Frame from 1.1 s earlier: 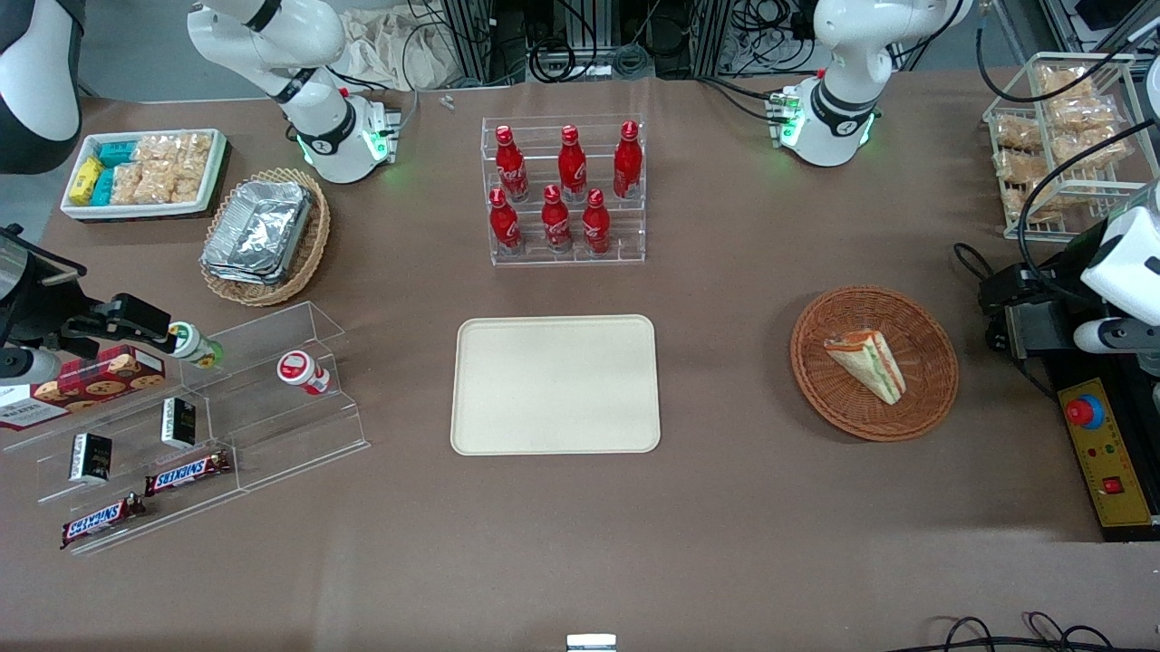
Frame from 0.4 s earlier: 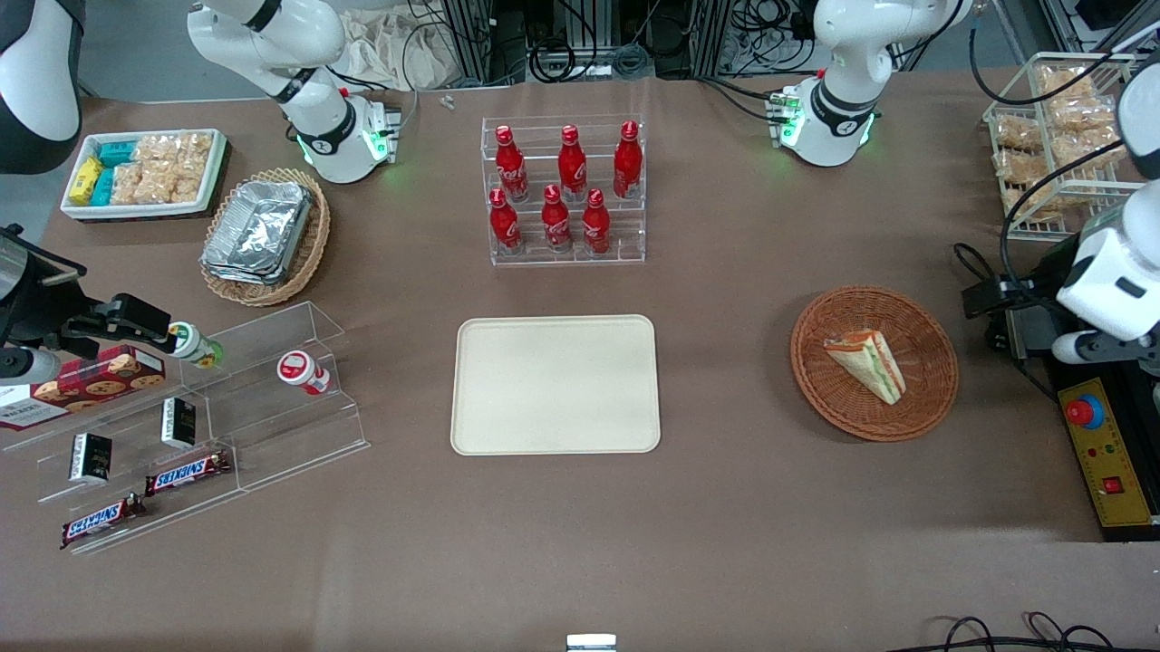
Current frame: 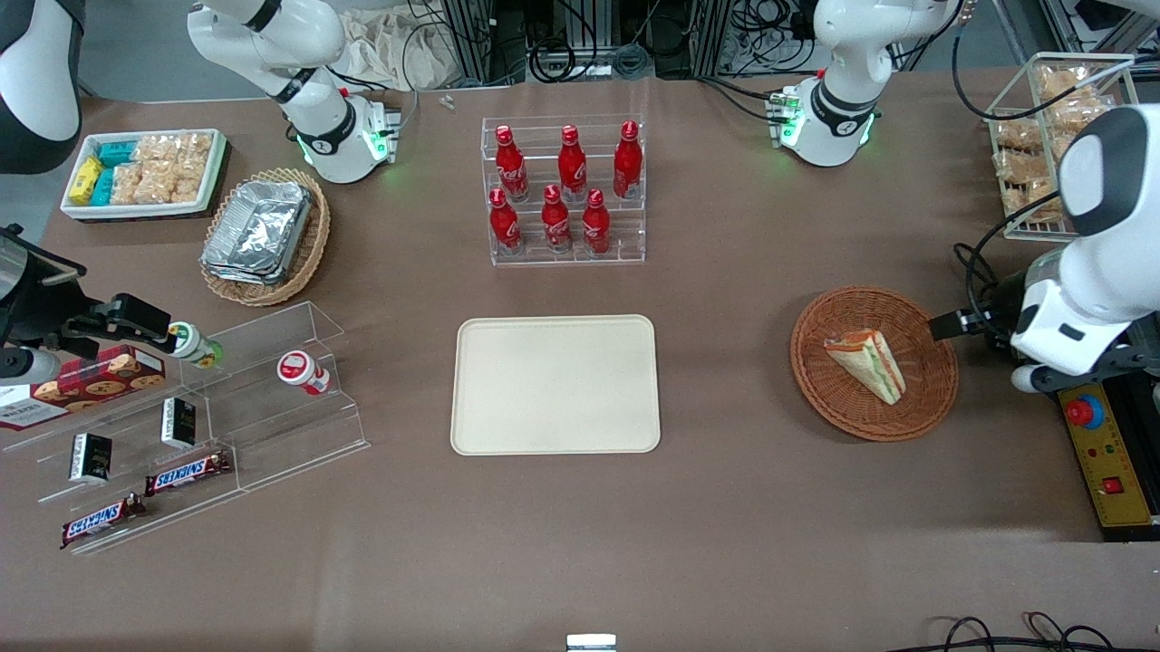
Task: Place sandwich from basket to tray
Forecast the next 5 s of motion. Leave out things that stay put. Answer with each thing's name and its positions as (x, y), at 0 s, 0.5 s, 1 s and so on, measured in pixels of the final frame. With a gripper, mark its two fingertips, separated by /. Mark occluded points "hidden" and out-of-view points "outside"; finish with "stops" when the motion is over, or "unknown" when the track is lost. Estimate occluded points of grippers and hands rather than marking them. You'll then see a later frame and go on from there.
wrapped triangular sandwich: (868, 364) (868, 364) (868, 364) (868, 364) (869, 362) (875, 355) (893, 342) (852, 337) (779, 340) (684, 363) (636, 382)
gripper: (936, 334)/(998, 318) (891, 354)/(942, 333) (868, 357)/(910, 332) (860, 368)/(897, 342) (861, 368)/(891, 344) (870, 357)/(877, 351) (888, 340)/(896, 334) (884, 333)/(893, 328) (775, 327)/(785, 325) (671, 348)/(680, 348) (627, 370)/(635, 370)

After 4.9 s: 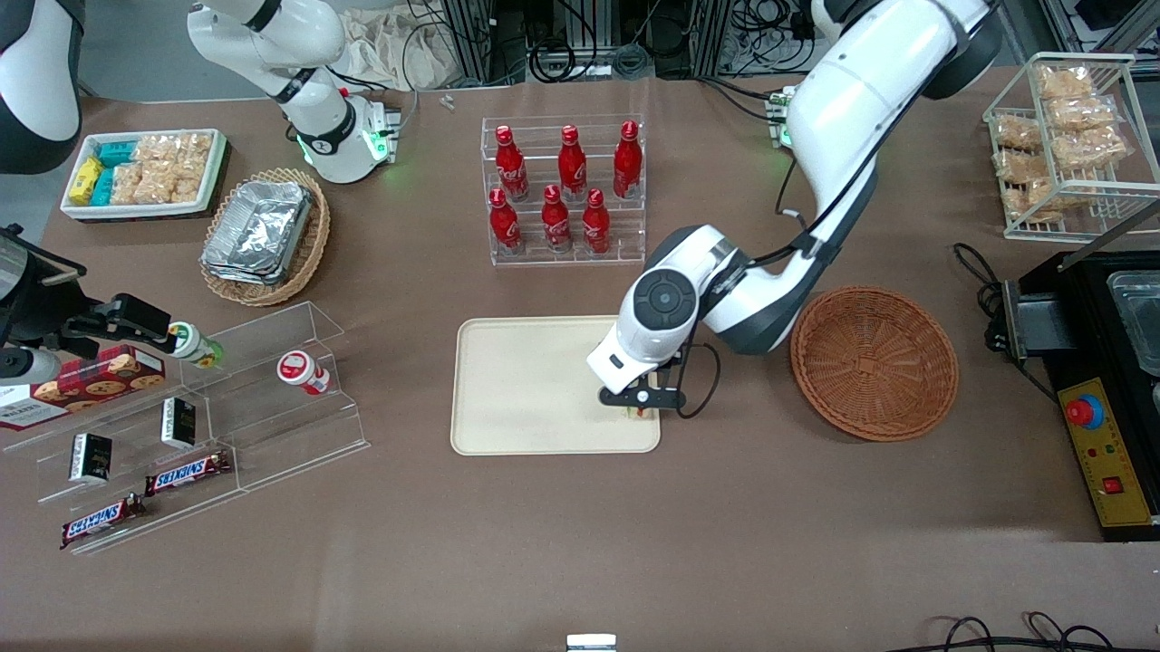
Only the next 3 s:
gripper: (630, 366)/(639, 366) (626, 378)/(635, 379) (619, 385)/(663, 382) (723, 365)/(784, 362) (851, 349)/(922, 347) (921, 338)/(995, 328) (939, 335)/(1013, 324)

